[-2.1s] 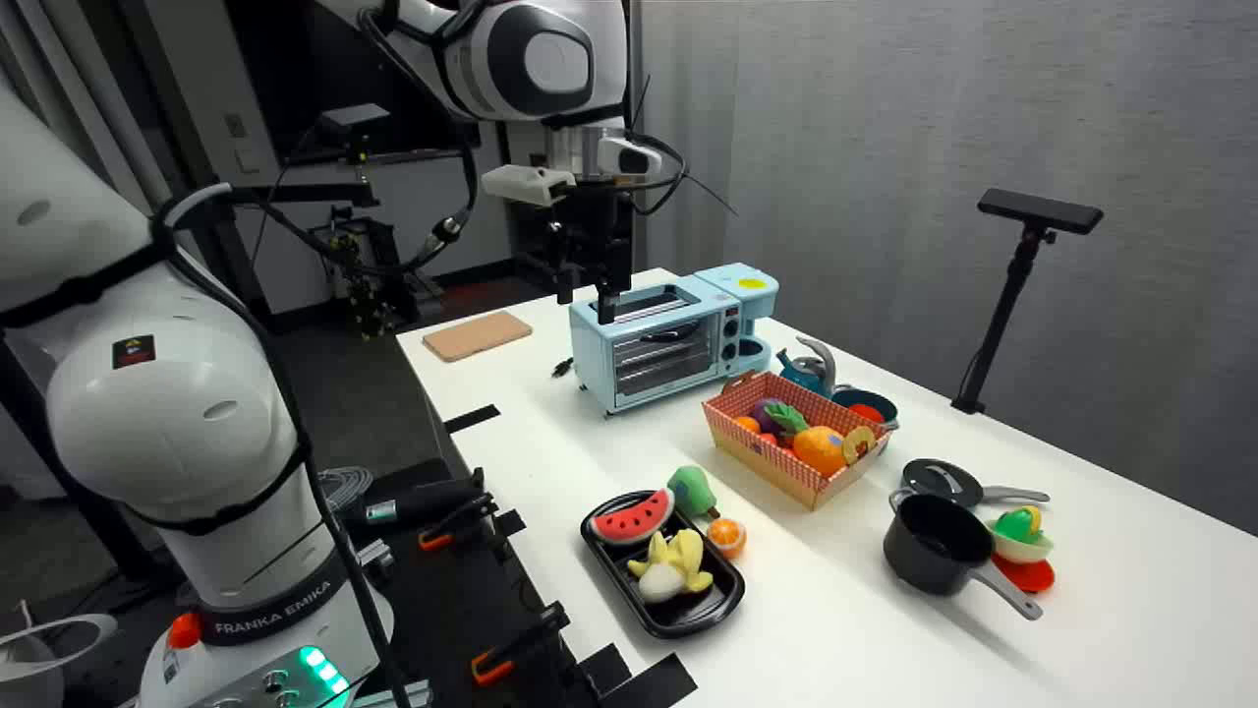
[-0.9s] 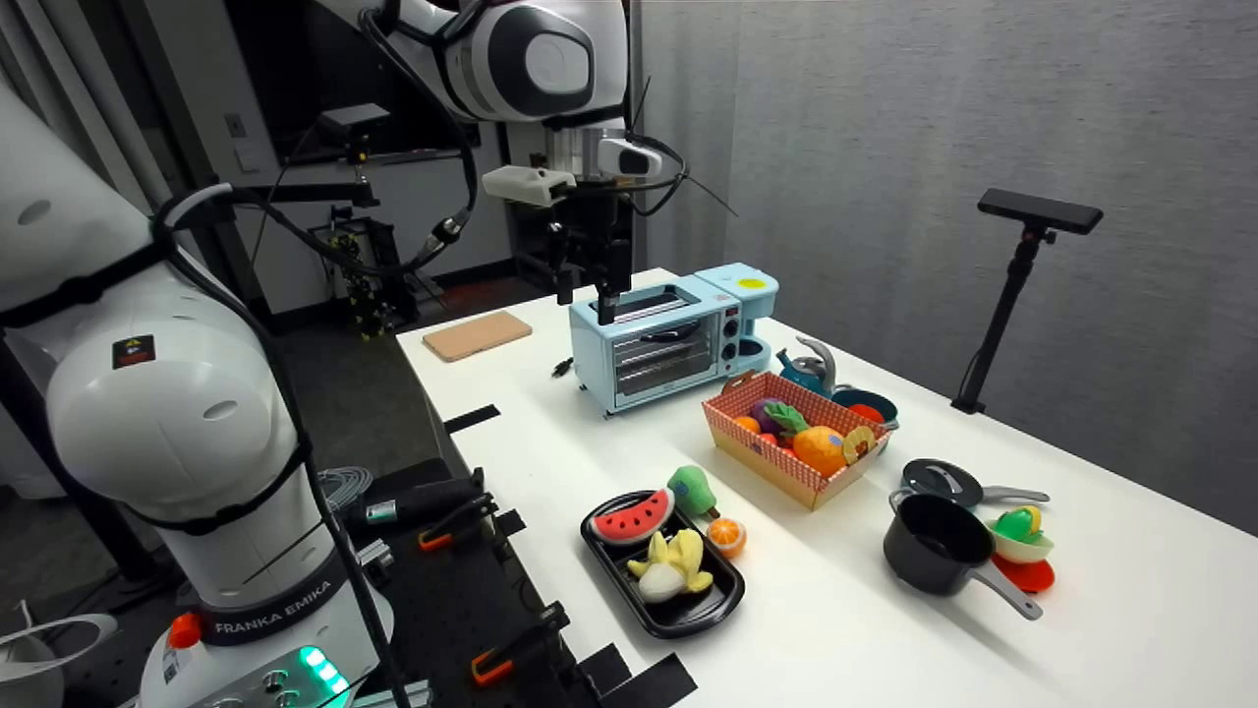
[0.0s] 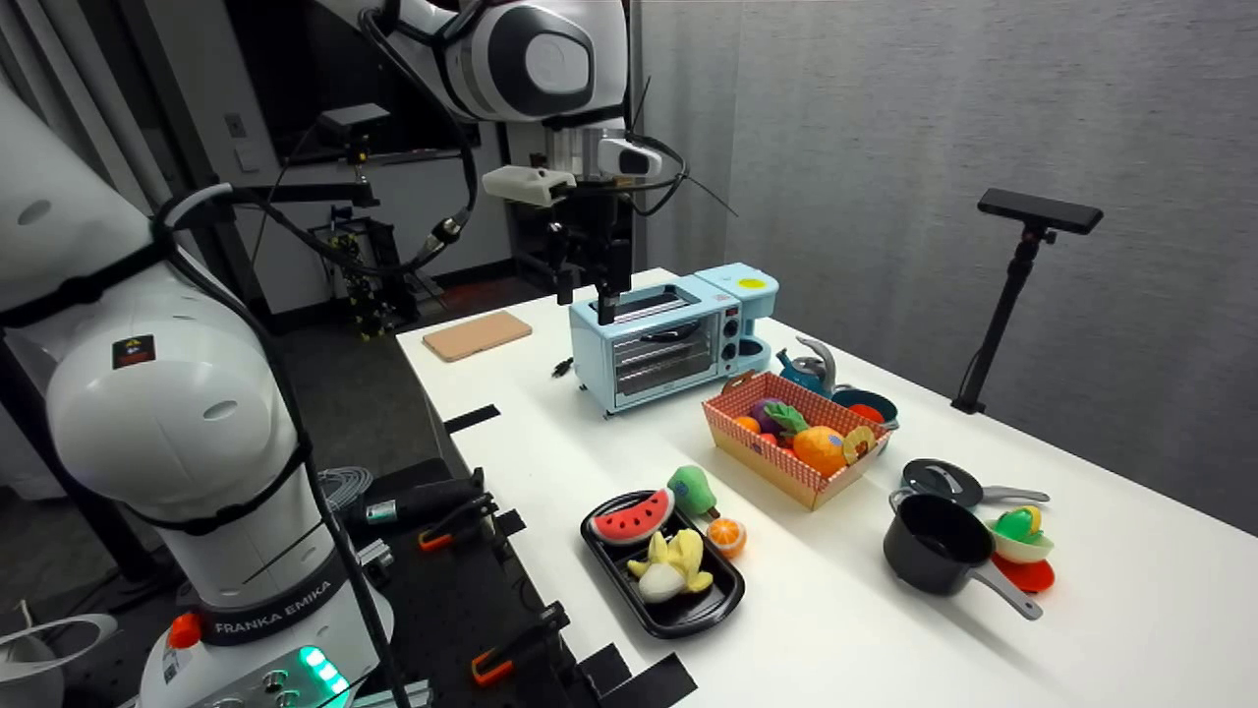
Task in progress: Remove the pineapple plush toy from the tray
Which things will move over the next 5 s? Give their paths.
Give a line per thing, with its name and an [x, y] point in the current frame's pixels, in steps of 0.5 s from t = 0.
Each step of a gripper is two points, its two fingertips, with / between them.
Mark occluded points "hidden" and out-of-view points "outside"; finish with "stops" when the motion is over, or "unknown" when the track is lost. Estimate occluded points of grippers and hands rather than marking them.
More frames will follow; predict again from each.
gripper: [607, 321]/[569, 304] [620, 316]/[580, 299] [662, 326]/[619, 313] [699, 359]/[653, 349] [713, 398]/[668, 386] [715, 415]/[670, 403] [720, 414]/[674, 403] [724, 416]/[677, 406] [725, 416]/[677, 406] [725, 362]/[679, 355] [742, 320]/[698, 315]

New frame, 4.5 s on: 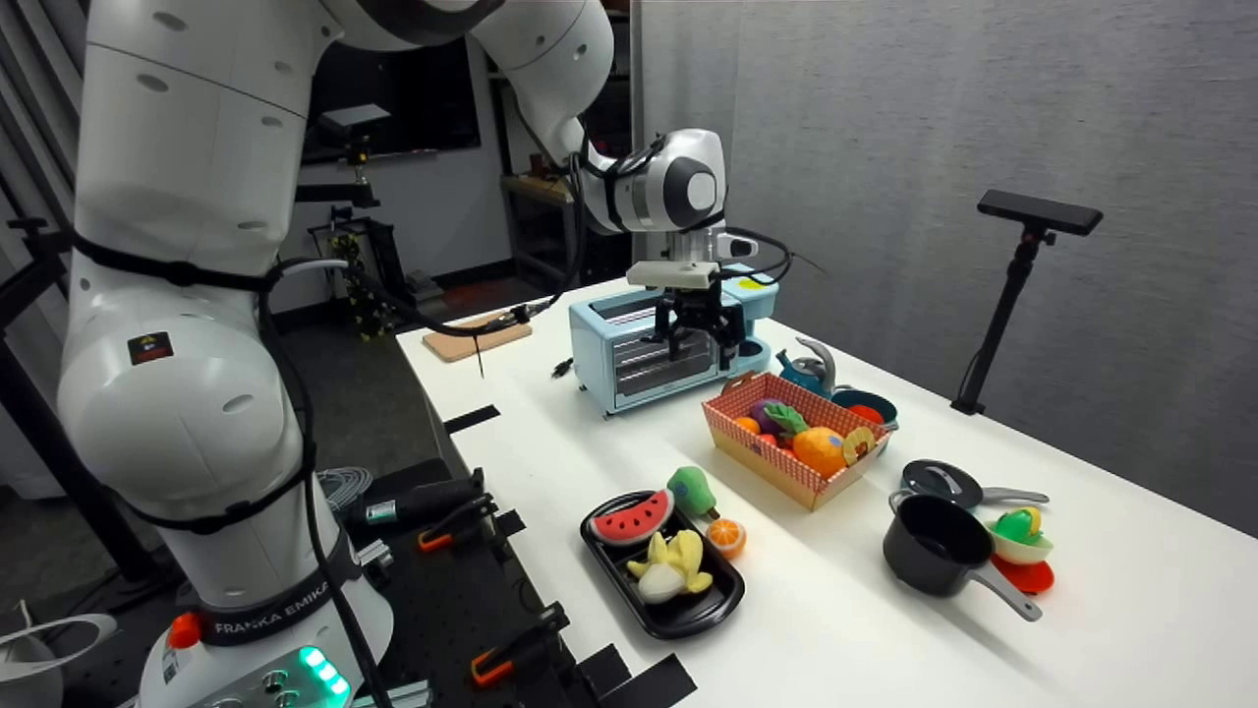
gripper: [724, 367]/[678, 360] [740, 321]/[696, 316] [764, 313]/[722, 303] [791, 318]/[749, 306] [802, 339]/[760, 326] [797, 360]/[756, 345] [794, 373]/[754, 357] [806, 401]/[766, 380] [797, 414]/[758, 392] [785, 409]/[747, 388] [785, 395]/[747, 376]

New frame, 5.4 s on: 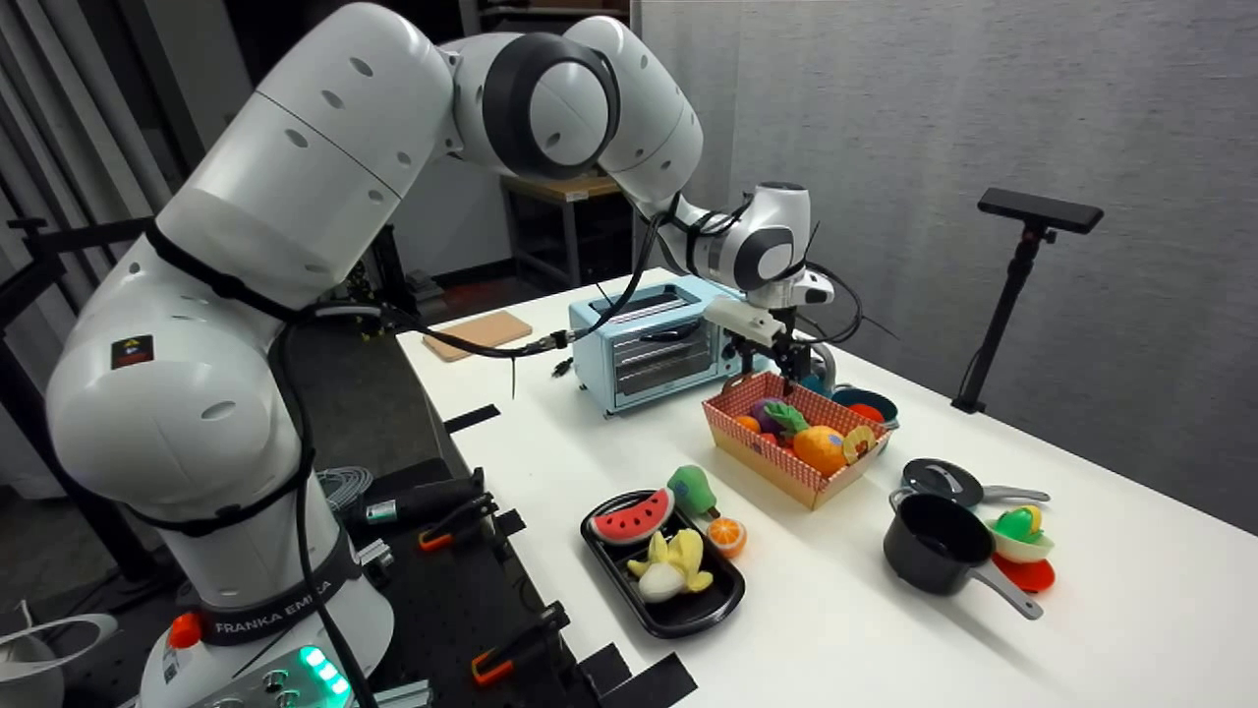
pineapple plush toy: [812, 442] [812, 442] [812, 442] [813, 444] [816, 447] [820, 452] [817, 449] [786, 426] [755, 403] [731, 393] [714, 404]
red checkered basket tray: [794, 439] [794, 439] [794, 439] [795, 440] [799, 443] [802, 444] [800, 443] [784, 434] [771, 427] stops
small orange toy fruit: [745, 429] [745, 429] [745, 429] [746, 429] [749, 431] [753, 433] [751, 431] [736, 423] [723, 415] hidden hidden
gripper: [787, 393]/[749, 374] [788, 391]/[750, 372] [794, 391]/[755, 373] [796, 403]/[758, 384] [816, 443]/[777, 420] [811, 454]/[790, 440] [800, 445]/[795, 442] [773, 418]/[768, 416] [736, 393]/[732, 391] [712, 383]/[708, 381] [694, 393]/[689, 391]

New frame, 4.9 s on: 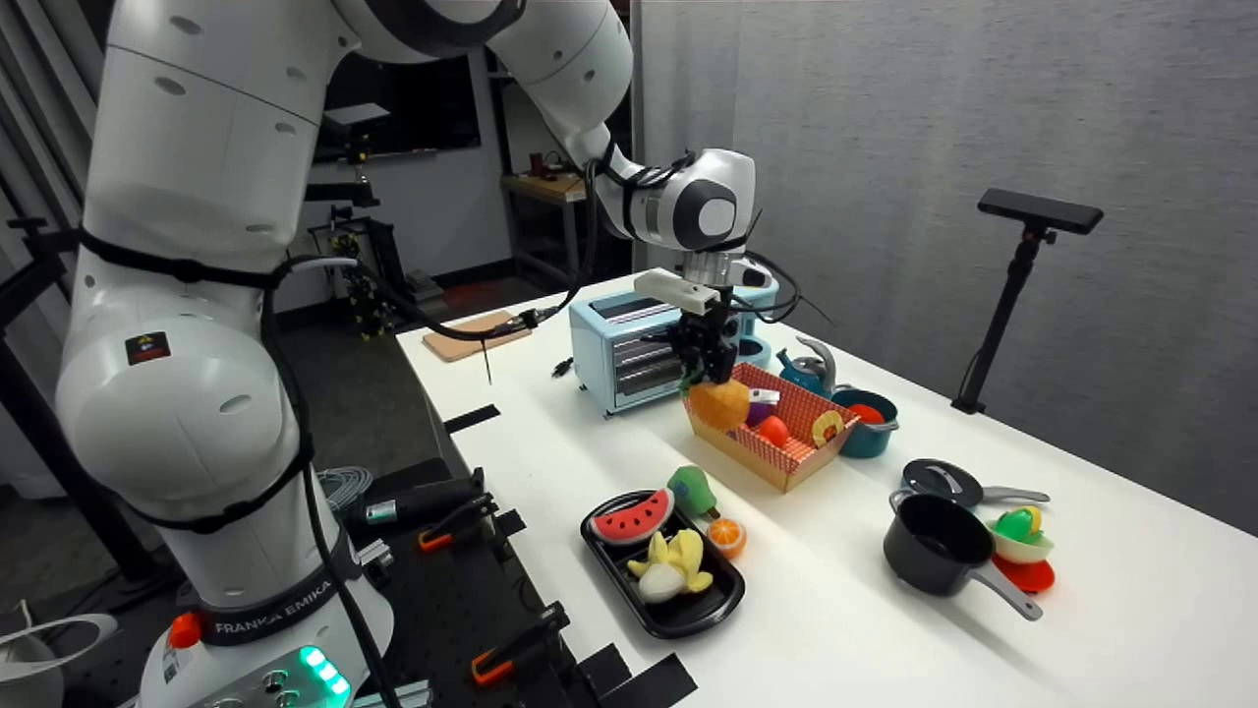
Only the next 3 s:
pineapple plush toy: [715, 399] [704, 439] [696, 484] stops
gripper: [696, 390]/[691, 388] [683, 426]/[679, 423] [678, 445]/[660, 434] [679, 448]/[645, 425] [672, 448]/[637, 425] stops

